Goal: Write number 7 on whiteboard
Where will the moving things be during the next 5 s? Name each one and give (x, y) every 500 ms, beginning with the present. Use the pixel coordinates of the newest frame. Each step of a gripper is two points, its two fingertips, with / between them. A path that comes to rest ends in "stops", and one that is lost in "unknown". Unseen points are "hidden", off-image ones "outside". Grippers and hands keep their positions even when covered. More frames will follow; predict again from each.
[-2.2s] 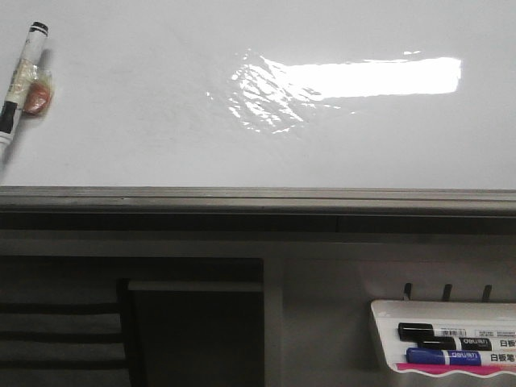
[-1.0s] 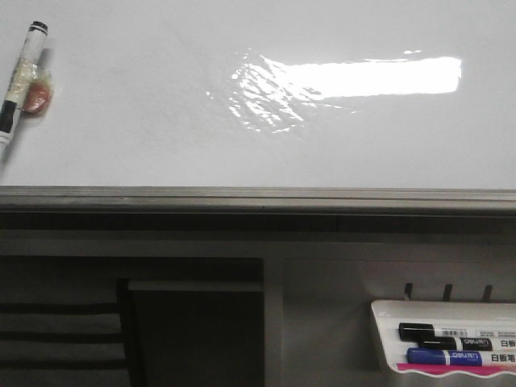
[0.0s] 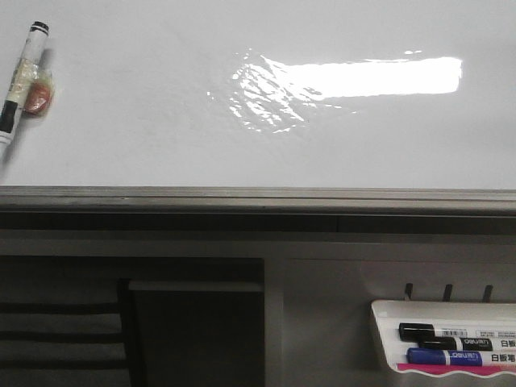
white marker with taped red magnet: (22, 89) (22, 89) (22, 89) (22, 89) (22, 89) (22, 89) (22, 89) (30, 88) (32, 78) (23, 44) (110, 82)
left black gripper: outside outside outside outside outside (17, 106)/(0, 69) (52, 133)/(9, 105) (49, 136)/(15, 114) (35, 125)/(16, 108) (11, 94)/(6, 73) (55, 153)/(56, 109)

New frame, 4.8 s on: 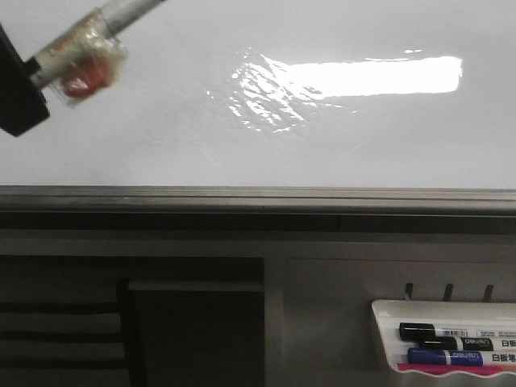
white marker with taped red magnet: (74, 55) (164, 123) (161, 109) (160, 107) (262, 88) (395, 61) (372, 52) (350, 43) (344, 61) (346, 77) (349, 94)
left black gripper: (32, 126)/(24, 81) (89, 193)/(103, 152) (87, 177)/(102, 135) (86, 175)/(99, 134) (58, 100)/(60, 76) (22, 0)/(8, 0) outside outside outside outside outside
right black gripper: outside (279, 159)/(302, 69) (194, 112)/(234, 73) (202, 106)/(228, 75) (306, 83)/(324, 60) (434, 52)/(450, 38) (403, 40)/(423, 37) (371, 27)/(397, 36) (365, 47)/(391, 52) (370, 62)/(396, 65) (375, 78)/(401, 79)

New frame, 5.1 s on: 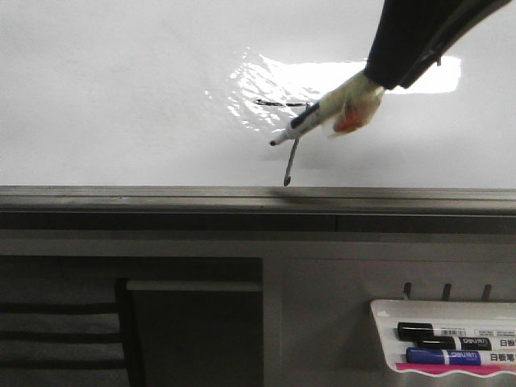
white marker with taped red magnet: (349, 97) (353, 78) (357, 59) (360, 40) (213, 47) (66, 55) (42, 66) (22, 76) (21, 78) stops
left black gripper: outside outside outside (302, 103)/(305, 61) (176, 98)/(172, 64) (51, 94)/(39, 68) (36, 104)/(25, 57) (25, 109)/(12, 44) (34, 92)/(5, 21) outside outside
right black gripper: (377, 81)/(402, 81) (393, 60)/(411, 54) (409, 38)/(419, 27) (426, 16)/(427, 0) outside outside outside outside outside outside outside

